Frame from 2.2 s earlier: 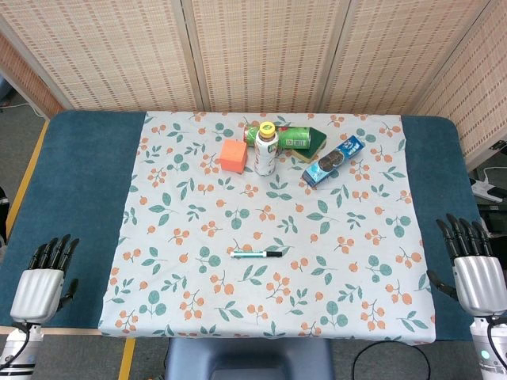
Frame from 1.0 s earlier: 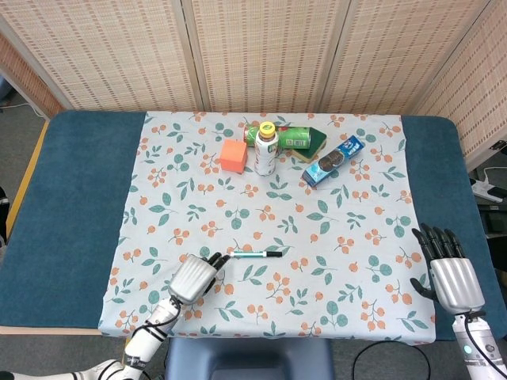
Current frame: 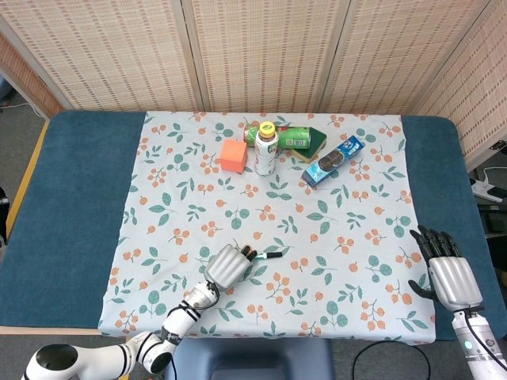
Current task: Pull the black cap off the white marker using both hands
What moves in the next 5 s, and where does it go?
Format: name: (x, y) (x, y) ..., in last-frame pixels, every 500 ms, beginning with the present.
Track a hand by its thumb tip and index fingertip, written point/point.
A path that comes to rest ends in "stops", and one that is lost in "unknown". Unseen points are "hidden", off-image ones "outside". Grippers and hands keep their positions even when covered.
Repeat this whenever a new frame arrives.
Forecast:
white marker with green label: (253, 256) (251, 258) (253, 259) (258, 262) (263, 265) (266, 266) stops
black marker cap: (274, 255) (273, 257) (275, 259) (281, 261) (286, 264) (289, 266) stops
left robot hand: (247, 262)/(256, 253) (245, 262)/(253, 252) (245, 263)/(253, 252) (249, 265)/(256, 254) (254, 267)/(262, 257) (258, 269)/(265, 258) stops
right robot hand: (410, 281)/(410, 230) (407, 281)/(407, 231) (372, 281)/(366, 238) (325, 278)/(317, 248) (304, 274)/(298, 253) (295, 271)/(291, 257) (291, 271)/(288, 259) stops

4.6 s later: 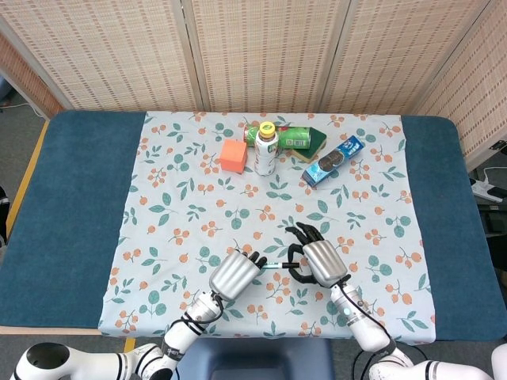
white marker with green label: (268, 266) (269, 265) (270, 266) (269, 262) (269, 261) (269, 261) (263, 260) (248, 252) (237, 247) stops
black marker cap: (291, 265) (292, 264) (293, 265) (292, 262) (292, 260) (293, 262) (295, 260) (308, 259) (310, 263) (301, 270) (301, 270)
left robot hand: (258, 269)/(265, 258) (259, 269)/(266, 259) (259, 269)/(267, 259) (257, 265)/(265, 255) (257, 264)/(264, 253) (256, 264)/(264, 253) (255, 264)/(263, 253) (240, 255)/(247, 244) (232, 251)/(238, 238) (221, 255)/(232, 233) (154, 266)/(164, 231)
right robot hand: (290, 269)/(290, 261) (291, 268)/(290, 260) (293, 265)/(290, 261) (297, 263)/(291, 255) (296, 264)/(289, 254) (294, 267)/(288, 259) (297, 264)/(292, 257) (311, 261)/(309, 256) (322, 259)/(317, 243) (344, 257)/(336, 221) (402, 260)/(404, 217)

